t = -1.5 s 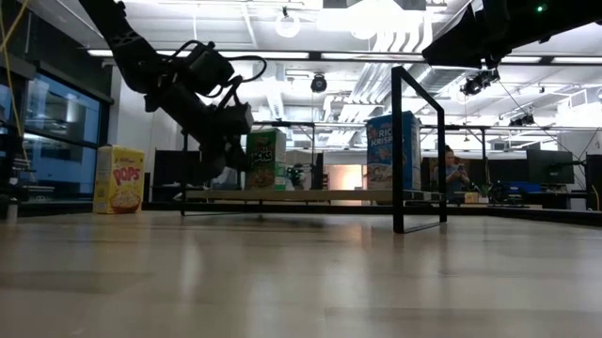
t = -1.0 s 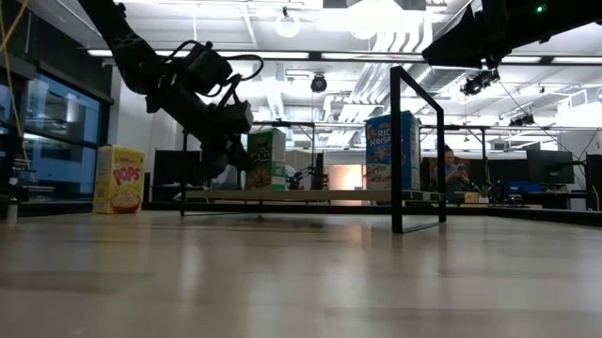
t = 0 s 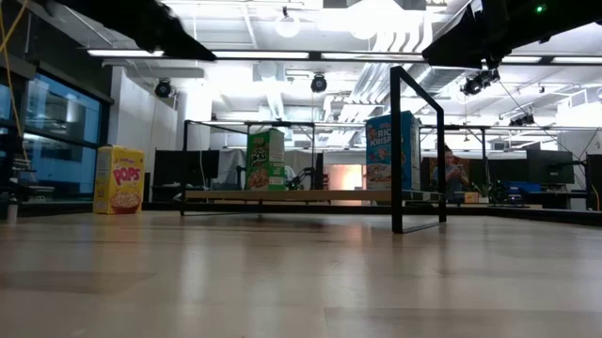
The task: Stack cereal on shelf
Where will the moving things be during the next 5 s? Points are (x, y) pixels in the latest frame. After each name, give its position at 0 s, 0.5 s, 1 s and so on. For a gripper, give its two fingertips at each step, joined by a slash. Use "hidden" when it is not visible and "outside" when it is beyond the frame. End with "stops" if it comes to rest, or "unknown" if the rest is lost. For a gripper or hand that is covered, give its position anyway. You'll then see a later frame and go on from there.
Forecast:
yellow Pops cereal box: (119, 179) (119, 179) (119, 179) (121, 180) (120, 180) (118, 180) (117, 173) (119, 136) (176, 100) (281, 101) (312, 137)
robot's left gripper: (214, 58)/(214, 59) (150, 81)/(164, 88) (127, 124)/(145, 131) (108, 136)/(129, 144) (115, 147)/(137, 154) (108, 157)/(130, 166) (111, 161)/(122, 165) (109, 124)/(117, 124) (190, 68)/(189, 57) (288, 82)/(287, 81) (311, 134)/(308, 137)

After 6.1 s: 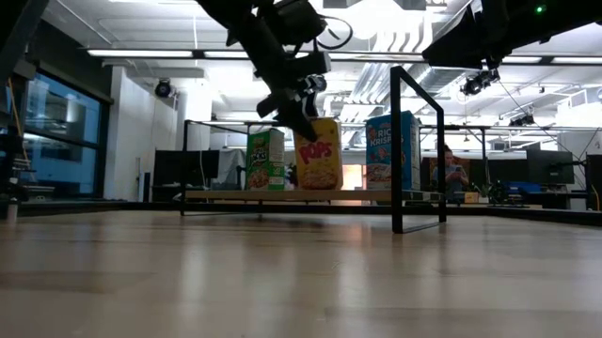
robot's left gripper: (320, 133)/(314, 140) (320, 126)/(314, 135) (325, 115)/(320, 123) (321, 118)/(315, 126) (321, 118)/(315, 126) (321, 118)/(315, 126) (307, 49)/(305, 45) (258, 40)/(252, 29) (227, 28)/(222, 14) stops
robot's right gripper: (422, 54)/(428, 62) (422, 54)/(428, 62) (422, 54)/(428, 62) (422, 54)/(428, 62) (422, 54)/(428, 62) (422, 54)/(428, 62) (423, 59)/(429, 67) (424, 60)/(430, 68) (417, 32)/(424, 46) (356, 65)/(357, 65) (341, 128)/(341, 128)

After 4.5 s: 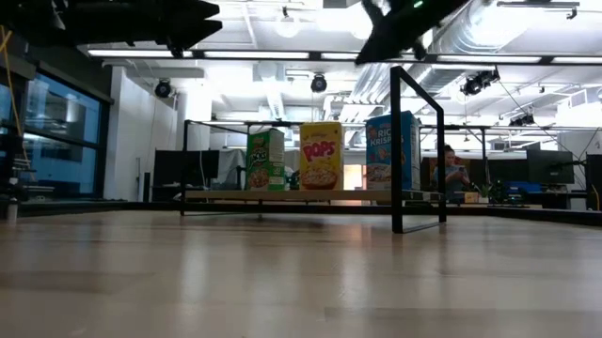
robot's left gripper: (222, 24)/(220, 10) (223, 27)/(220, 12) (223, 29)/(220, 14) (223, 29)/(220, 14) (223, 29)/(220, 14) (223, 29)/(220, 14) (223, 32)/(220, 17) (222, 31)/(219, 16) (222, 30)/(219, 16) (222, 31)/(219, 16) (227, 37)/(223, 21)
robot's right gripper: (356, 65)/(357, 65) (341, 128)/(341, 128) (342, 134)/(342, 134) (346, 136)/(346, 136) (342, 134)/(342, 134) (344, 135)/(344, 135) (370, 96)/(370, 96) (395, 30)/(395, 30) (402, 11)/(402, 12) (396, 9)/(393, 29) (396, 1)/(390, 22)

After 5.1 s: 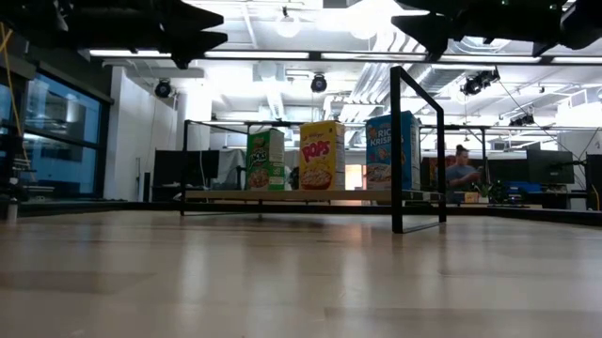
robot's left gripper: (228, 36)/(224, 20) outside outside outside outside outside outside outside outside outside outside
robot's right gripper: outside/(390, 20) outside/(390, 19) (396, 6)/(389, 26) (396, 10)/(389, 31) (395, 14)/(389, 34) (395, 18)/(389, 38) (395, 19)/(389, 39) (395, 21)/(389, 41) (393, 26)/(389, 45) stops

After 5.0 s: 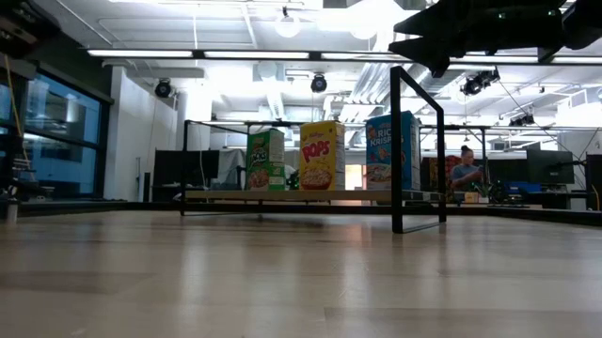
robot's right gripper: (393, 28)/(389, 47) (393, 29)/(389, 48) (393, 29)/(389, 48) (393, 33)/(389, 51) (392, 42)/(390, 60) (392, 42)/(390, 60) (392, 45)/(390, 62) stops

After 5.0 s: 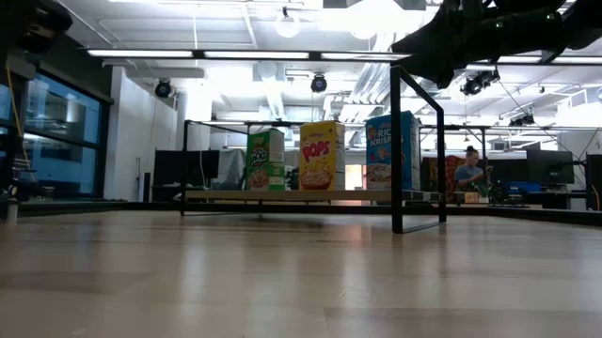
robot's left gripper: outside outside outside outside (9, 76)/outside outside (2, 76)/outside (4, 73)/outside (2, 59)/outside (18, 63)/outside (11, 107)/outside
robot's right gripper: (391, 49)/(390, 66) (391, 49)/(390, 66) (391, 49)/(390, 66) (392, 50)/(390, 67) (392, 50)/(390, 67) (392, 51)/(390, 67) (392, 51)/(391, 68) (392, 51)/(391, 68) (392, 53)/(391, 69) (392, 53)/(391, 70) (389, 64)/(388, 79)

